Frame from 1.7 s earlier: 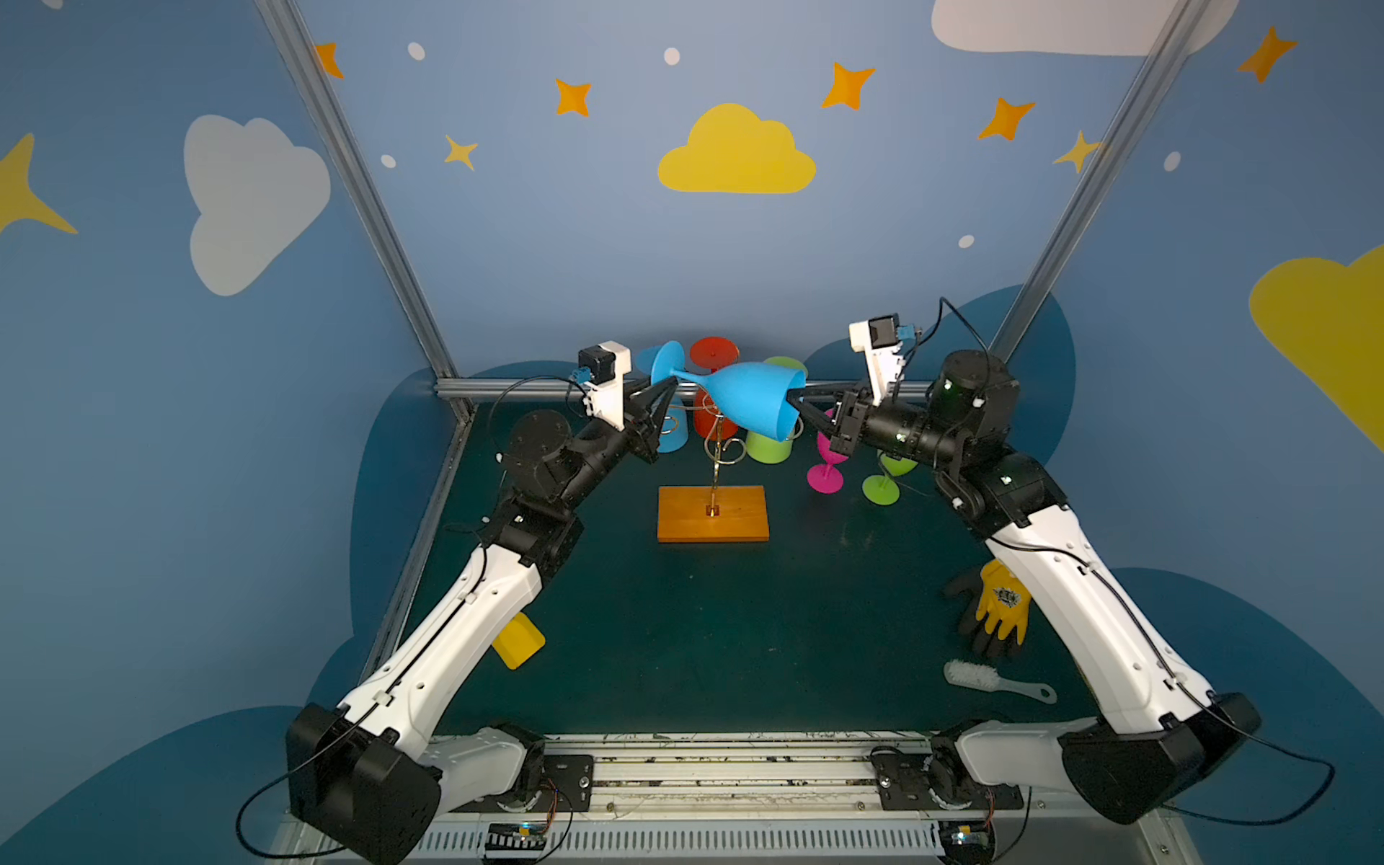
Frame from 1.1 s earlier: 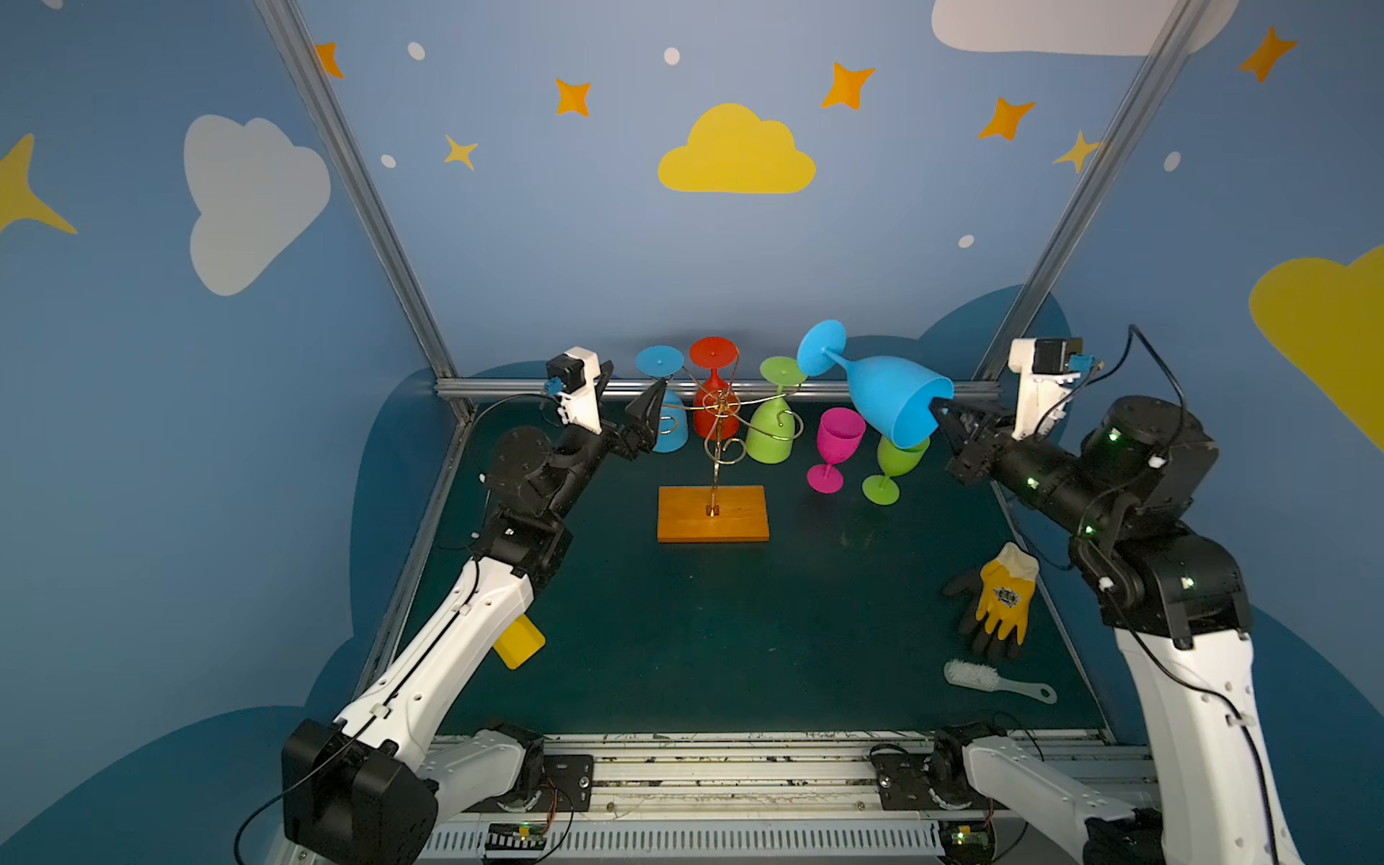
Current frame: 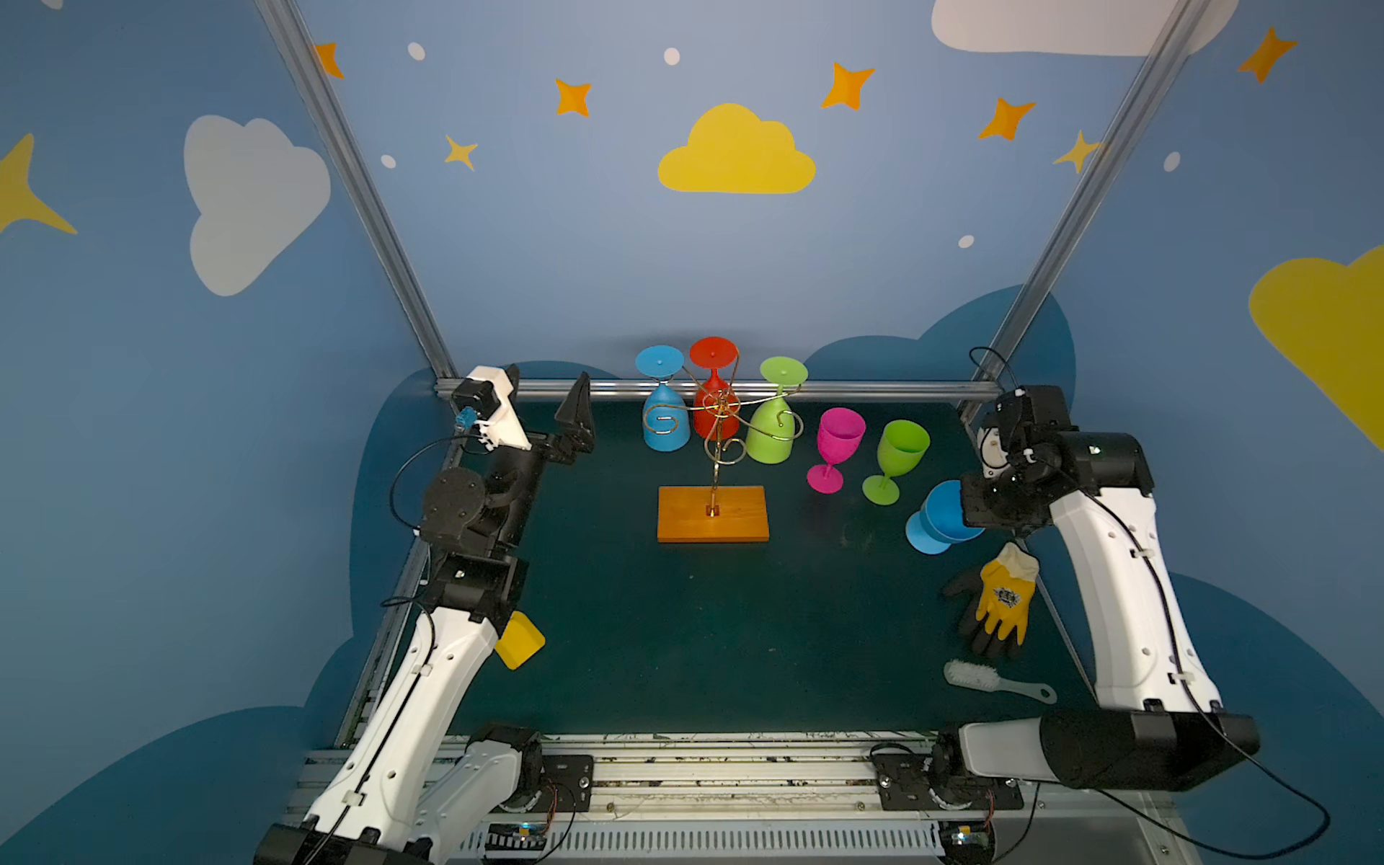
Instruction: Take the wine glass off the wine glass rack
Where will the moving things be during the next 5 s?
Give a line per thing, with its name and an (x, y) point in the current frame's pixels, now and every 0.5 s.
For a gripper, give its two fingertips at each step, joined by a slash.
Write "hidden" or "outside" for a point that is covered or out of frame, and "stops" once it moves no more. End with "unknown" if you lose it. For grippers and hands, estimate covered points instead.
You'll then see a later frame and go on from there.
blue plastic wine glass: (943, 515) (951, 493) (951, 477) (941, 471) (945, 470) stops
left gripper: (515, 365)/(586, 372) (513, 370)/(585, 373) (513, 373)/(585, 375) (515, 374)/(586, 377) (510, 371)/(581, 374) (507, 370)/(571, 368) (521, 383)/(564, 368) (595, 363)/(603, 372) (624, 355)/(628, 364) (645, 345)/(647, 354) (651, 343)/(653, 349)
right gripper: (965, 508)/(969, 515) (966, 480)/(971, 485) (961, 458)/(968, 463) (955, 451)/(963, 457) (964, 447)/(977, 455) (965, 440)/(980, 454) (941, 432)/(947, 463) (876, 456)/(874, 484) (834, 479)/(822, 512) (807, 495)/(791, 531) (799, 500)/(784, 536)

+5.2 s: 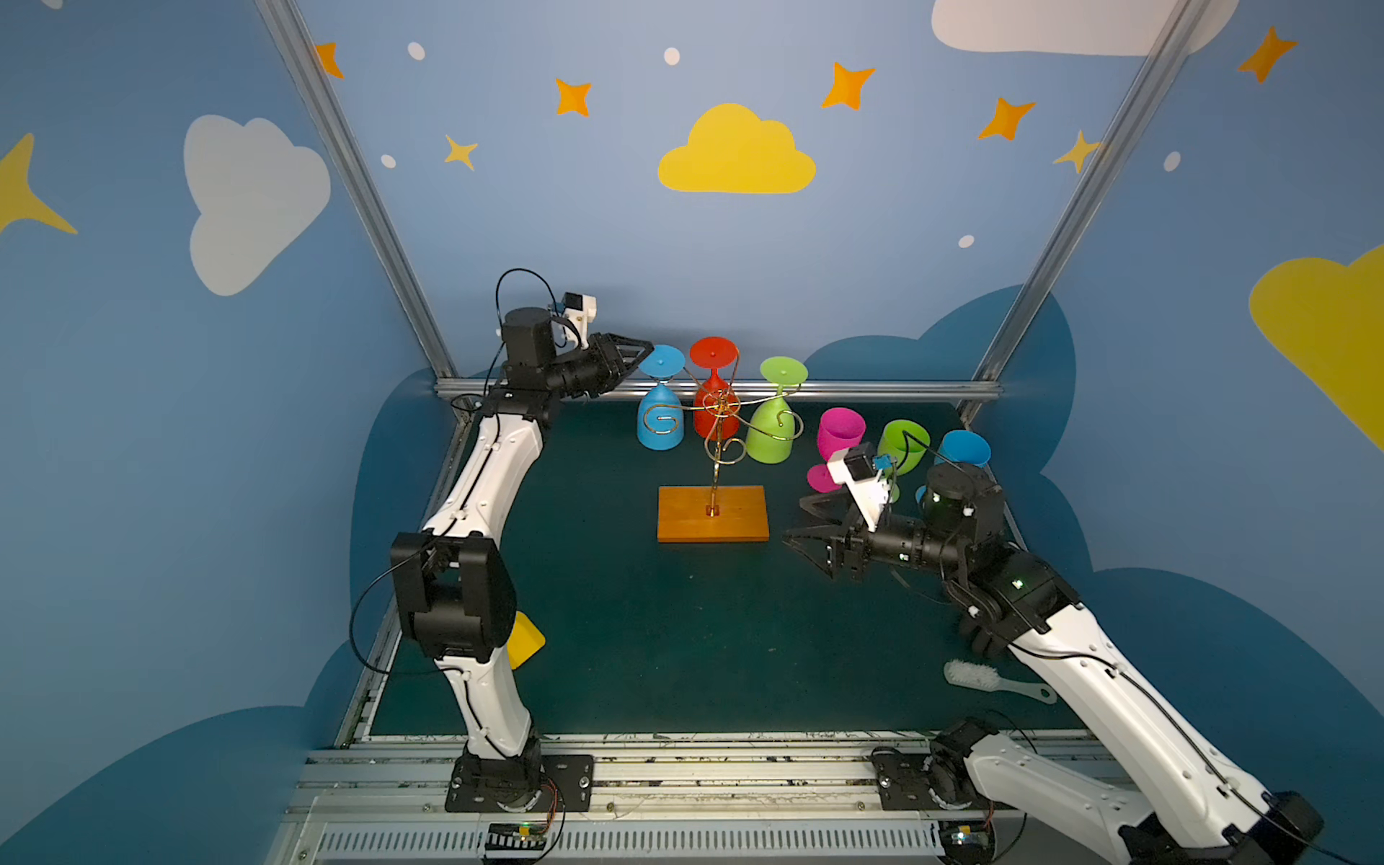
blue plastic wine glass: (660, 402) (664, 402) (665, 400) (660, 391) (655, 383) (658, 381) (669, 387) (671, 396) (652, 403) (589, 391) (580, 335)
left gripper: (651, 344)/(653, 348) (652, 350)/(653, 355) (652, 353)/(652, 358) (649, 350)/(649, 354) (647, 346)/(647, 351) (648, 344)/(648, 349) (658, 351)/(658, 355) (661, 359)/(661, 364) (640, 367)/(640, 371) (572, 358)/(572, 363) (550, 304)/(550, 311)
right gripper: (798, 500)/(783, 536) (802, 500)/(785, 535) (805, 500)/(788, 534) (808, 500)/(790, 534) (811, 500)/(791, 534) (811, 500)/(792, 534) (812, 500)/(794, 535) (814, 500)/(796, 536) (815, 500)/(796, 536) (815, 500)/(796, 536) (809, 453)/(784, 494)

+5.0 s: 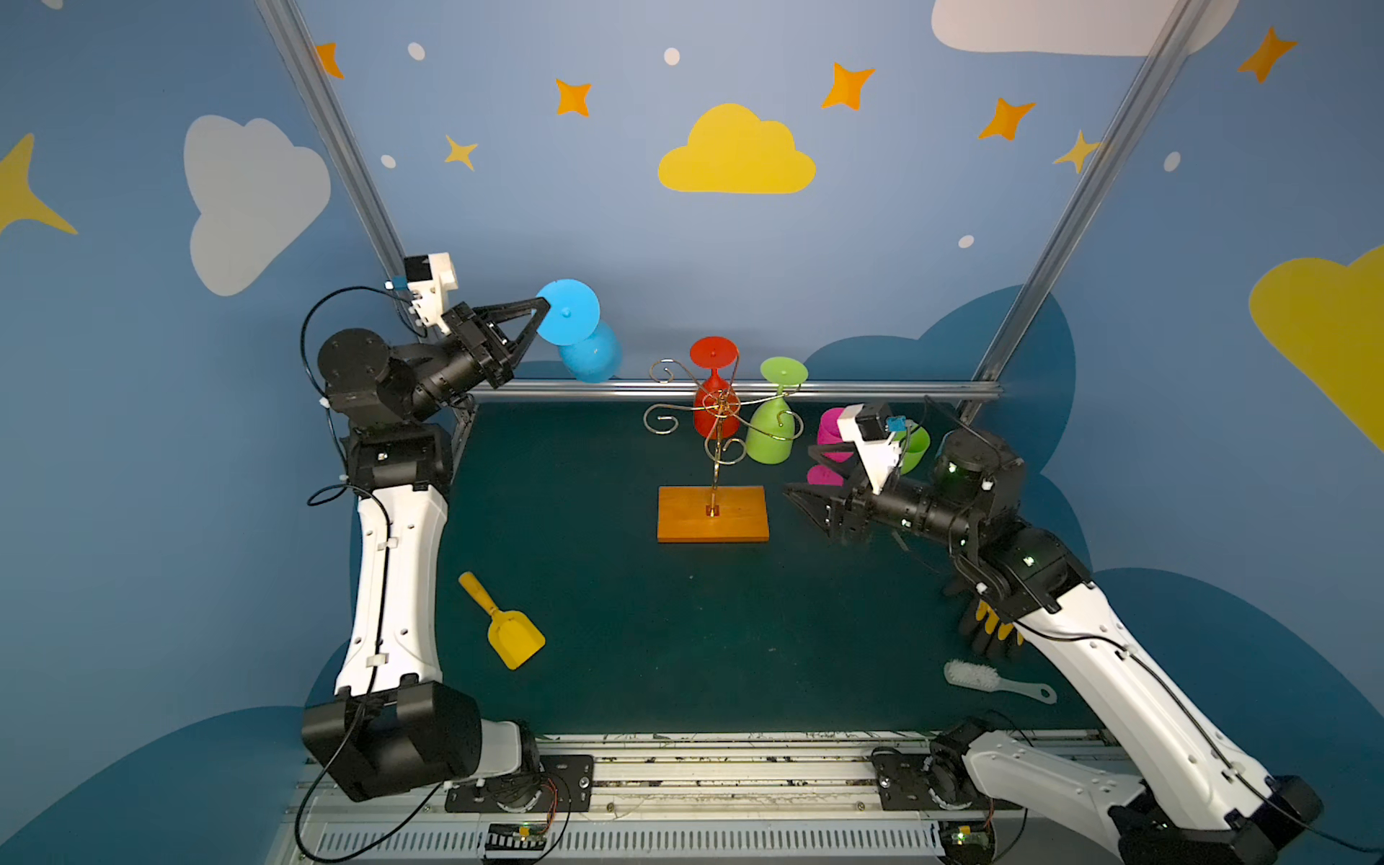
blue plastic wine glass: (580, 331) (655, 342) (705, 361) (724, 369) (725, 368) (726, 366) (730, 364) (757, 376) (789, 391) (822, 407) (796, 413)
left gripper: (549, 301)/(549, 307) (621, 304)/(621, 311) (674, 319)/(674, 325) (694, 326)/(694, 332) (698, 325)/(698, 331) (699, 323)/(699, 329) (700, 320)/(700, 327) (698, 324)/(706, 340) (695, 330)/(712, 356) (692, 335)/(718, 372) (720, 346)/(740, 387)
right gripper: (809, 450)/(783, 491) (793, 408)/(768, 455) (781, 384)/(750, 437) (759, 365)/(729, 421) (744, 358)/(712, 412) (742, 365)/(709, 413) (745, 368)/(713, 413) (770, 386)/(739, 426) (800, 409)/(771, 442) (830, 432)/(802, 458) (809, 435)/(778, 456)

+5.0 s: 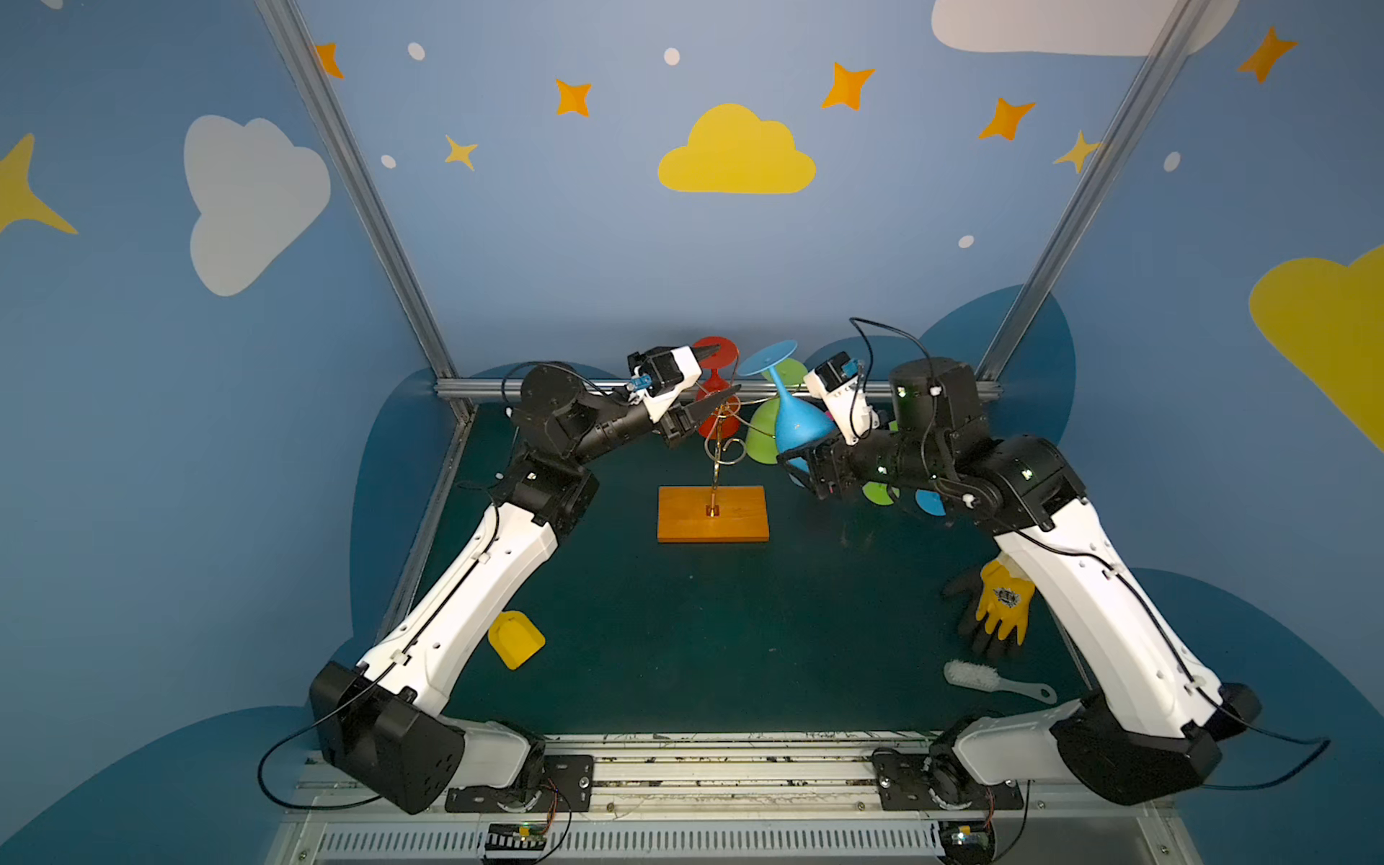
blue plastic wine glass: (796, 413) (776, 422) (775, 422) (778, 411) (781, 397) (778, 399) (777, 400) (823, 395) (906, 430) (891, 500) (861, 503)
left gripper: (720, 346)/(740, 387) (722, 361)/(742, 394) (728, 361)/(738, 376) (723, 362)/(728, 367) (710, 368)/(716, 374) (708, 378)/(715, 383) (708, 381)/(714, 385) (680, 378)/(710, 391) (599, 378)/(653, 392) (523, 404)/(590, 407) (499, 424)/(569, 421)
right gripper: (809, 435)/(778, 456) (794, 439)/(763, 469) (791, 439)/(761, 467) (804, 434)/(774, 459) (849, 423)/(816, 445) (862, 414)/(831, 428) (828, 401)/(816, 410) (865, 396)/(865, 404) (944, 436)/(946, 444) (923, 497)/(926, 506) (880, 486)/(885, 493)

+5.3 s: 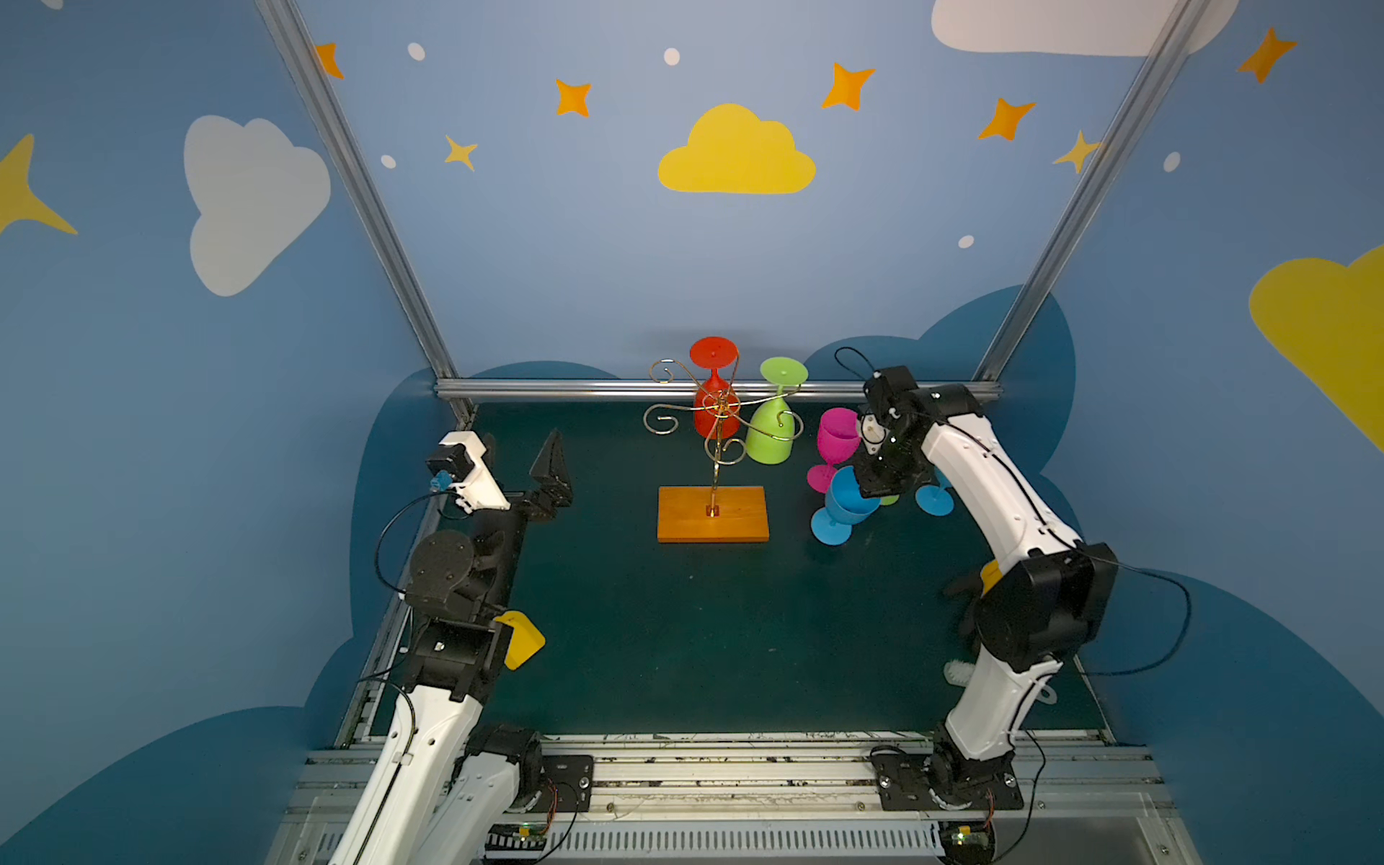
right gripper: (856, 480)/(863, 487) (851, 478)/(862, 486) (846, 476)/(861, 484) (859, 450)/(877, 466) (852, 419)/(864, 440) (825, 390)/(835, 406) (811, 371)/(818, 384) (798, 362)/(802, 373) stops

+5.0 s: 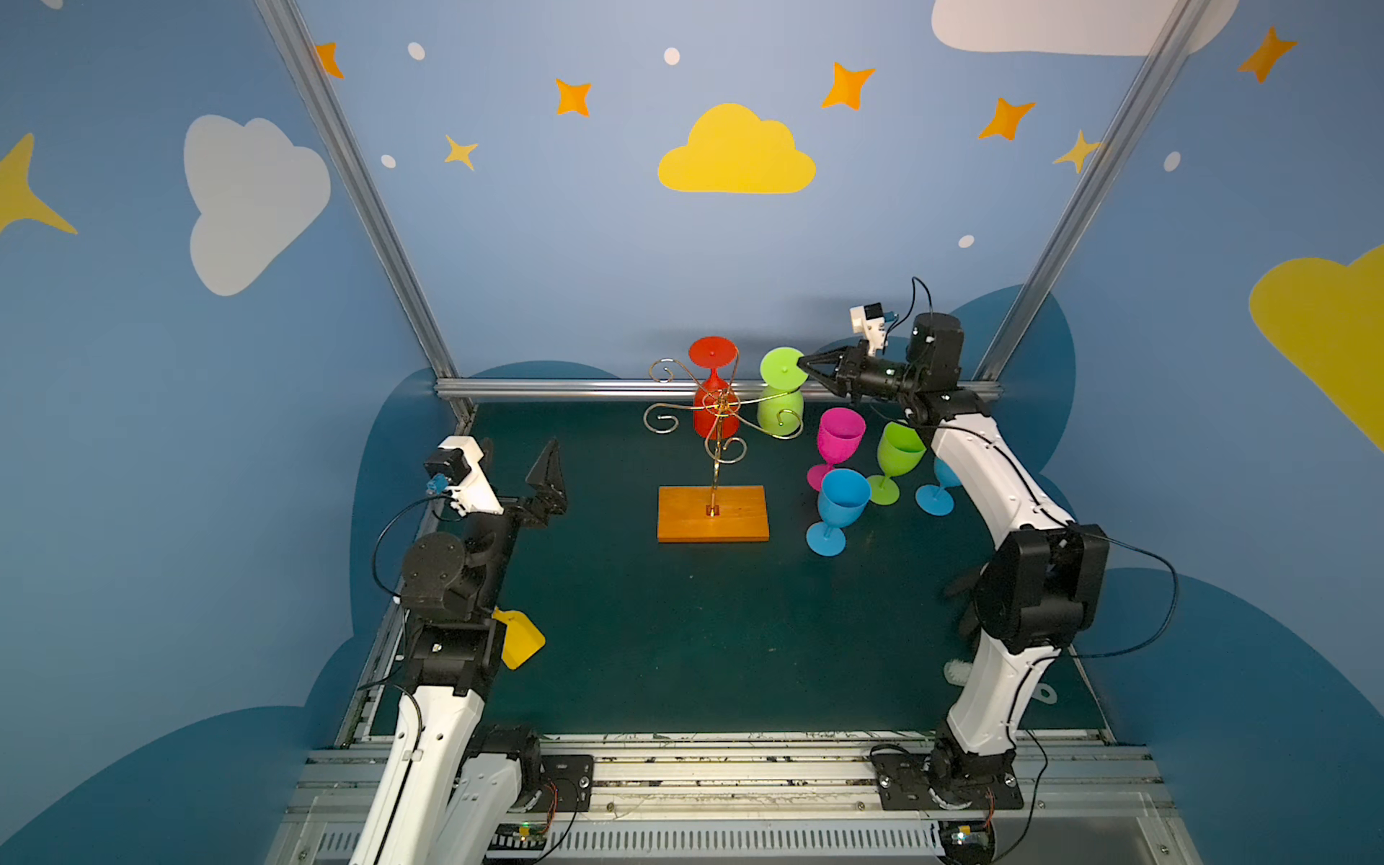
green plastic wine glass: (781, 391) (787, 389) (780, 397) (764, 394) (762, 380) (780, 365) (806, 351) (814, 358) (787, 380) (758, 394) (746, 398)
left gripper: (487, 439)/(556, 439) (489, 439)/(556, 439) (488, 439)/(556, 439) (487, 440)/(556, 440) (489, 441)/(556, 441) (491, 439)/(558, 441) (541, 436)/(595, 441) (657, 433)/(681, 439) (720, 407)/(732, 439) (736, 409)/(743, 432) (742, 417)/(744, 426)
right gripper: (798, 359)/(798, 365) (807, 357)/(807, 363) (799, 365)/(799, 371) (782, 363)/(782, 370) (778, 349)/(778, 354) (796, 336)/(796, 341) (822, 330)/(822, 335) (828, 349)/(828, 355) (800, 381)/(800, 387) (772, 401)/(773, 408) (761, 407)/(763, 415)

